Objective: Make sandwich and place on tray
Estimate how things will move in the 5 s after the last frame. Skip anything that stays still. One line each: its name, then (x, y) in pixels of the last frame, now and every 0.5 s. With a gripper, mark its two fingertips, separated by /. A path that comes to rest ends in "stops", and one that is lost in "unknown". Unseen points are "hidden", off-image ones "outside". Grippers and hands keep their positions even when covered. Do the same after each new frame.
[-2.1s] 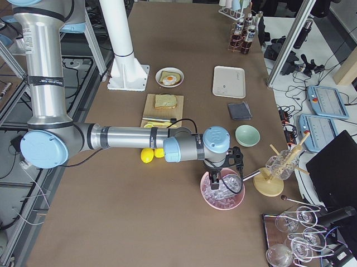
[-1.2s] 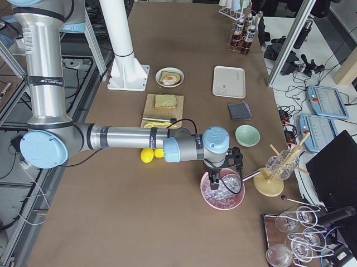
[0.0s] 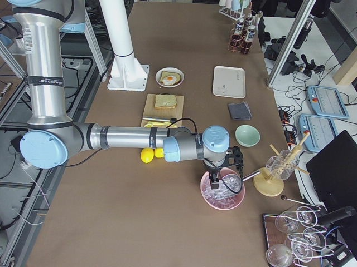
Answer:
robot's left gripper: outside outside outside outside outside outside outside outside outside (202, 6)/(202, 9) (200, 12)/(201, 15)
robot's right gripper: (210, 165)/(213, 184) (209, 165)/(212, 184) (206, 164)/(209, 184) (205, 165)/(208, 184) (205, 165)/(207, 184) (205, 165)/(207, 185) (204, 164)/(207, 184) (205, 163)/(207, 183) (207, 159)/(211, 178) (210, 140)/(213, 158) (205, 119)/(207, 135)

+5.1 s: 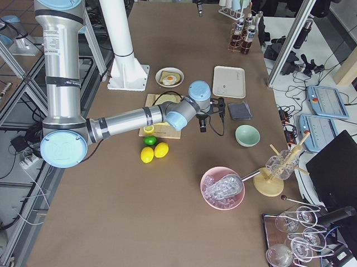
slice of bread: (166, 101) (166, 101) (166, 101) (166, 101) (166, 101) (166, 101) (166, 100) (166, 97) (169, 89) (171, 80) (172, 75)
robot's right gripper: (202, 113)/(203, 129) (190, 98)/(190, 113) (180, 95)/(180, 108) (173, 97)/(173, 109) (168, 97)/(168, 109) (166, 101)/(166, 110) (166, 103)/(166, 110) (168, 105)/(168, 106) (174, 97)/(174, 97) (177, 79)/(177, 79) (171, 73)/(171, 74)

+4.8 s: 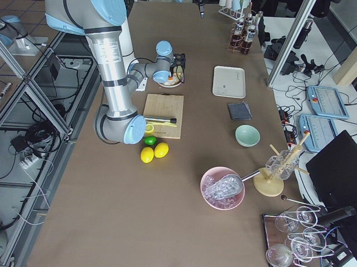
robot's left gripper: (202, 15)/(202, 18) (201, 15)/(202, 18) (202, 15)/(203, 18) (203, 16)/(204, 18) (203, 24)/(203, 26) (197, 39)/(198, 41) (186, 51)/(188, 54) (176, 58)/(177, 62) (172, 64)/(173, 66) (171, 68)/(171, 70) (171, 70)/(171, 70)
robot's right gripper: (172, 73)/(172, 73) (169, 77)/(169, 77) (168, 79)/(168, 80) (173, 70)/(173, 81) (184, 73)/(183, 86) (191, 86)/(190, 99) (192, 95)/(191, 107) stops

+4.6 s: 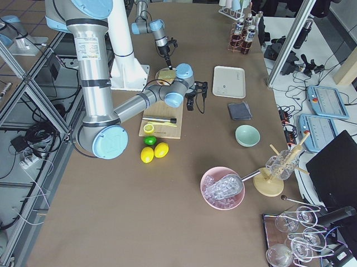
slice of bread: (170, 75) (176, 72) (183, 70) (196, 68) (220, 68) (233, 71) (232, 74) (231, 76) stops
white plate with bread and fried egg: (170, 77) (176, 74) (182, 71) (195, 69) (219, 70) (233, 73) (232, 75) (231, 77) stops
robot's left gripper: (171, 68)/(171, 70) (171, 69)/(171, 70) (175, 65)/(175, 65) (190, 62)/(190, 62) (211, 63)/(211, 63) (222, 67)/(222, 67) (222, 69)/(222, 69) (222, 70)/(222, 70) (221, 69)/(223, 70) (219, 64)/(224, 66) (211, 46)/(216, 49)
robot's right gripper: (193, 97)/(192, 109) (193, 97)/(192, 109) (194, 96)/(192, 109) (194, 95)/(193, 108) (194, 95)/(193, 107) (195, 94)/(194, 107) (196, 95)/(195, 108) (197, 96)/(196, 109) (199, 96)/(197, 109) (200, 93)/(199, 106) (205, 100)/(204, 113)

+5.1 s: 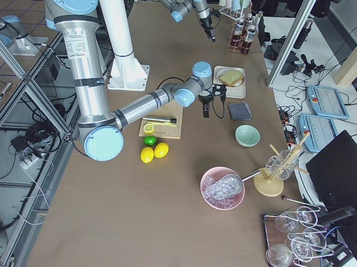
robot's left gripper: (210, 39)/(214, 42) (213, 8)/(214, 14) outside outside outside outside outside stops
robot's right gripper: (207, 104)/(207, 117) (213, 124)/(216, 138) (215, 147)/(220, 164) (211, 161)/(216, 180) (204, 165)/(208, 185) (203, 165)/(207, 185) (204, 164)/(208, 184) (205, 164)/(209, 183) stops

